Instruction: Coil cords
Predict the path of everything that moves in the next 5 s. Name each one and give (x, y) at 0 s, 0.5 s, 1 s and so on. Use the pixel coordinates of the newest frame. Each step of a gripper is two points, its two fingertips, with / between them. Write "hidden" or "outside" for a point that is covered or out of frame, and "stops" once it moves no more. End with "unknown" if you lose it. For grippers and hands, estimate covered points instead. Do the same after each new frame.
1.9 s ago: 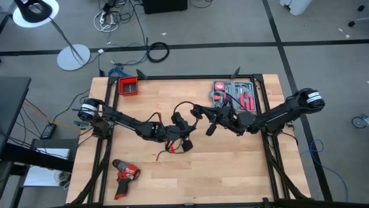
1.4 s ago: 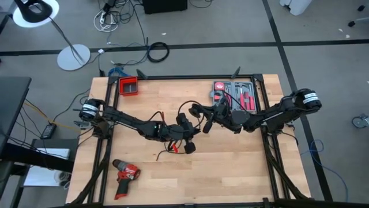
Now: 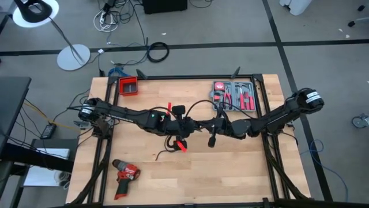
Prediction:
robot's left gripper: (190, 126)/(190, 126) (192, 128)/(192, 128) (189, 132)/(189, 135) (187, 135)/(187, 141) (188, 138)/(189, 143) (190, 136)/(192, 141) (190, 130)/(192, 135) (193, 131)/(194, 133) (194, 133)/(194, 133) (197, 130)/(197, 130) (196, 127)/(196, 127)
robot's right gripper: (198, 123)/(198, 123) (204, 125)/(204, 125) (208, 127)/(208, 127) (209, 125)/(209, 125) (212, 121)/(212, 121) (212, 121)/(212, 121) (212, 121)/(212, 121) (211, 122)/(211, 122) (212, 120)/(212, 120) (207, 115)/(207, 115) (206, 105)/(206, 105)

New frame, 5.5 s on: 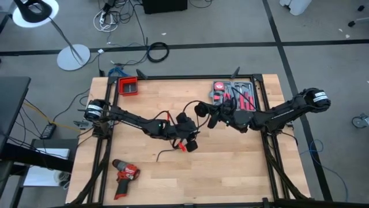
robot's left gripper: (199, 129)/(200, 132) (204, 129)/(205, 133) (206, 127)/(207, 131) (199, 122)/(200, 126) (185, 130)/(186, 134) (186, 127)/(189, 134) (188, 124)/(191, 130) (189, 126)/(190, 128) (192, 129)/(192, 129) (199, 131)/(199, 131) (204, 128)/(204, 128)
robot's right gripper: (205, 104)/(205, 104) (206, 107)/(206, 107) (206, 109)/(206, 109) stops

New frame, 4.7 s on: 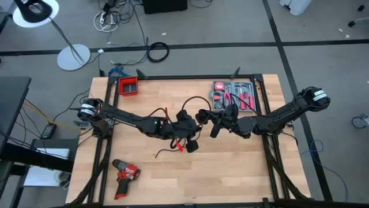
black cord: (191, 133) (193, 134) (193, 134) (193, 134) (193, 137) (194, 142) (196, 146) (196, 146) (196, 145) stops
robot's left gripper: (201, 129)/(201, 129) (207, 132)/(207, 132) (208, 127)/(208, 127) (208, 122)/(208, 122) (195, 122)/(195, 122) (193, 133)/(193, 133) (199, 154)/(199, 154) (199, 160)/(199, 160) (198, 138)/(198, 138) (196, 134)/(196, 137) (197, 132)/(197, 138)
robot's right gripper: (206, 112)/(206, 112) (206, 112)/(206, 112) (206, 112)/(206, 112) (206, 112)/(206, 112) (205, 116)/(205, 116) (208, 121)/(208, 121) (212, 131)/(212, 131) (213, 133)/(213, 133) (211, 132)/(211, 132) (206, 129)/(206, 129) (204, 128)/(204, 128)

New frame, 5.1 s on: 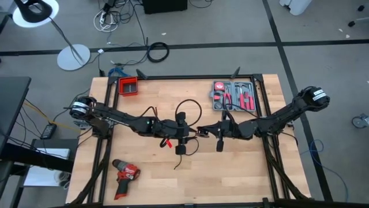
black cord: (194, 142) (194, 142) (193, 142) (193, 139) (195, 136) (197, 135) (198, 135) (199, 139) (204, 136) stops
robot's left gripper: (197, 132)/(197, 137) (199, 131)/(199, 133) (199, 131)/(199, 131) (197, 131)/(197, 131) (200, 127)/(200, 127) (202, 127)/(202, 127) (203, 126)/(203, 126) (196, 129)/(196, 129) (194, 130)/(194, 130) (193, 132)/(193, 132) (194, 136)/(194, 136)
robot's right gripper: (203, 127)/(203, 127) (202, 126)/(202, 126) (202, 130)/(203, 126) (210, 129)/(211, 122) (208, 137)/(208, 131) (198, 138)/(199, 132) (197, 134)/(197, 132) (206, 139)/(206, 139) (215, 135)/(215, 135) (218, 136)/(218, 136) (211, 136)/(211, 135)

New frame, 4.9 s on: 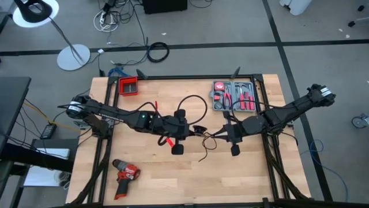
black cord: (204, 138) (204, 142) (205, 141) (206, 141) (206, 141) (207, 140) (207, 142) (207, 144) (206, 146) (206, 142) (207, 141)
robot's left gripper: (194, 135)/(194, 135) (195, 144)/(195, 144) (201, 144)/(201, 144) (201, 147)/(201, 148) (201, 147)/(201, 147) (201, 146)/(201, 146) (204, 145)/(204, 145) (206, 142)/(206, 142) (206, 144)/(206, 144) (206, 143)/(206, 143) (207, 141)/(207, 141)
robot's right gripper: (212, 137)/(212, 136) (211, 135)/(211, 135) (206, 134)/(206, 133) (203, 133)/(203, 132) (202, 132)/(201, 128) (205, 132)/(203, 129) (205, 133)/(204, 129) (206, 130)/(205, 128) (211, 129)/(211, 127) (210, 139)/(210, 136) (212, 141)/(211, 138)

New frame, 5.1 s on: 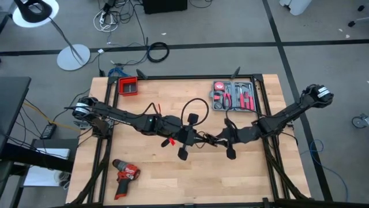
black cord: (208, 140) (209, 138) (210, 135) (211, 134) (211, 134) (212, 138) (215, 137) (213, 136) (211, 136) (208, 136) (207, 137)
robot's left gripper: (207, 141)/(207, 141) (210, 138)/(210, 138) (211, 135)/(211, 135) (212, 133)/(212, 133) (212, 132)/(212, 132) (206, 135)/(206, 135) (202, 132)/(202, 132) (199, 133)/(199, 133) (199, 143)/(199, 143) (202, 147)/(202, 147) (204, 146)/(204, 146)
robot's right gripper: (213, 142)/(212, 139) (214, 141)/(214, 138) (212, 138)/(212, 134) (210, 138)/(210, 134) (209, 135)/(209, 134) (217, 143)/(217, 142) (226, 144)/(226, 144) (226, 145)/(226, 144) (221, 135)/(221, 134) (212, 133)/(212, 132) (203, 131)/(203, 130)

